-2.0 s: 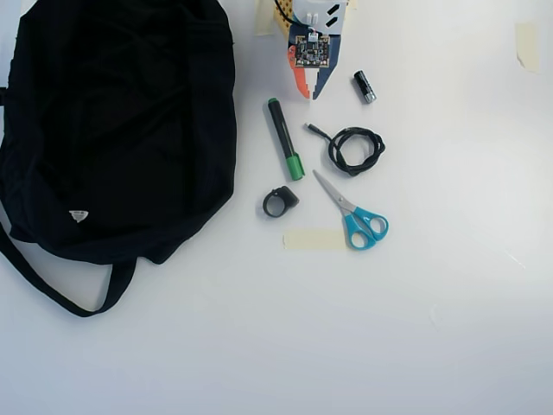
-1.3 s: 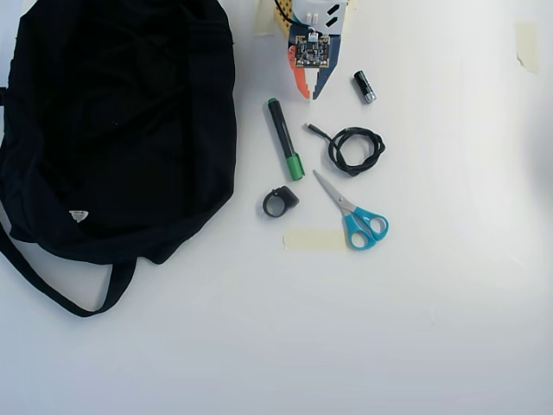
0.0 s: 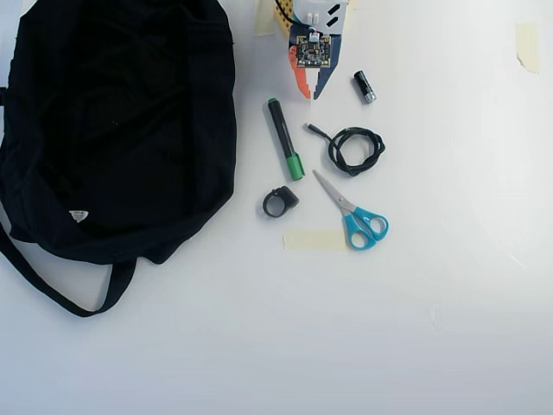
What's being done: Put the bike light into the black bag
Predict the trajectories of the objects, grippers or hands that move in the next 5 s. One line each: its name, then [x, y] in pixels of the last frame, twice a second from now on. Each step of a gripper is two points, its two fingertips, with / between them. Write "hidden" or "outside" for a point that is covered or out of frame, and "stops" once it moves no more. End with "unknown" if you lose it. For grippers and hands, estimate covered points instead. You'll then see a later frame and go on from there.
gripper: [306, 97]/[307, 97] [310, 103]/[310, 103] [316, 116]/[316, 116] [322, 152]/[322, 152] [305, 211]/[305, 211] [268, 241]/[268, 241] [251, 241]/[251, 241] [257, 210]/[257, 211] [272, 189]/[272, 189] [274, 199]/[274, 199] [278, 209]/[283, 211]

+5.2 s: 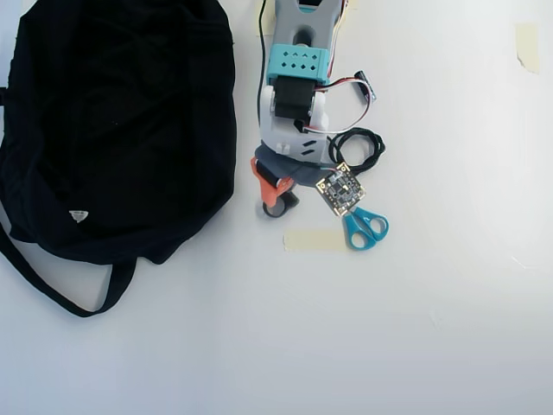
black bike light with ring strap: [280, 201] [280, 201] [280, 201] [280, 201] [280, 201] [280, 201] [280, 201] [279, 200] [277, 196] [275, 187] [273, 178]
gripper: [283, 210]/[294, 215] [298, 204]/[315, 211] [298, 202]/[312, 207] [298, 204]/[312, 210] [296, 207]/[310, 212] [290, 209]/[302, 215] [289, 209]/[301, 215] [287, 210]/[292, 213] [287, 208]/[292, 210] [286, 200]/[292, 203] [285, 202]/[291, 206]

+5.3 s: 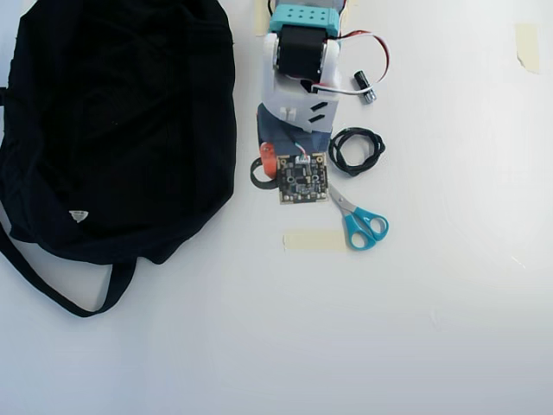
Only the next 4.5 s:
black bike light with ring strap: [271, 173] hidden [164, 104] [111, 84] [114, 84] [118, 83] stops
gripper: [284, 191]/[289, 195] [250, 179]/[255, 184] [163, 129]/[165, 135] [100, 105]/[99, 110] [121, 129]/[121, 144] [247, 138]/[248, 138] [299, 96]/[299, 96] [308, 103]/[308, 103] [307, 98]/[307, 98] [307, 98]/[307, 98]

